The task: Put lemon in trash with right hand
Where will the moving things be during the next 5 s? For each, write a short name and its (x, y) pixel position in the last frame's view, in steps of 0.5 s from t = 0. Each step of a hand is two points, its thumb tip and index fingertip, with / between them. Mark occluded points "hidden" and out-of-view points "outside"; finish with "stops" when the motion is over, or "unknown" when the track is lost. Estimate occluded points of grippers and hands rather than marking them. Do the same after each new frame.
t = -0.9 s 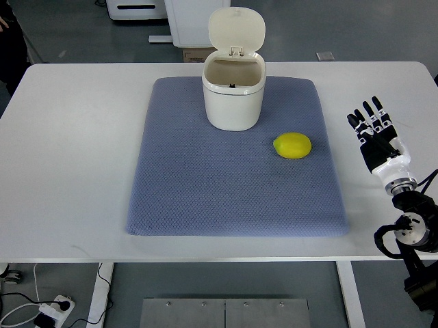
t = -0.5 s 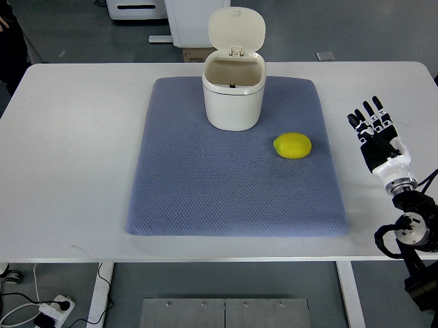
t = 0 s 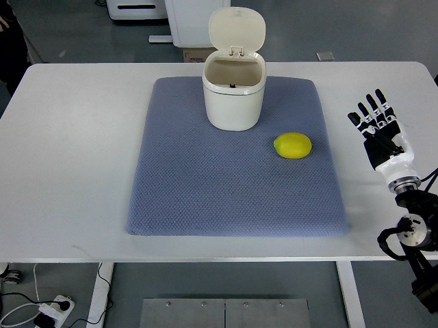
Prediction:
yellow lemon: (293, 146) (293, 146) (293, 146) (293, 146) (293, 146) (293, 146) (293, 146) (292, 145) (290, 143) (291, 127) (296, 92)
black and white robot hand: (350, 115)/(378, 90) (338, 127)/(365, 92) (326, 127)/(351, 89) (300, 138)/(321, 88) (293, 151)/(313, 102) (289, 153)/(310, 106) (284, 154)/(297, 116) (285, 152)/(289, 125) (283, 148)/(285, 125) (284, 132)/(285, 110) (289, 98)/(289, 75)

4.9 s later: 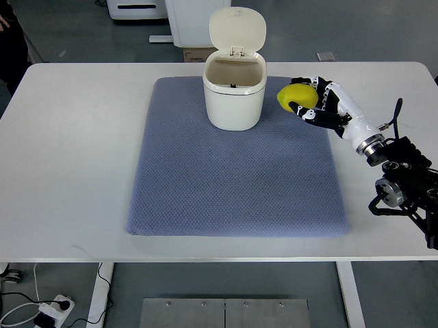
yellow lemon: (298, 98) (291, 73) (286, 58) (272, 47) (247, 55) (244, 59) (239, 74) (233, 91) hidden hidden hidden
black and white robot hand: (290, 103)/(292, 81) (283, 81)/(282, 56) (277, 67)/(275, 42) (263, 59)/(258, 32) (239, 66)/(232, 40) (235, 70)/(230, 45) (243, 78)/(239, 37) (251, 87)/(250, 28) (282, 94)/(290, 30) (305, 92)/(328, 45) (315, 98)/(345, 65)

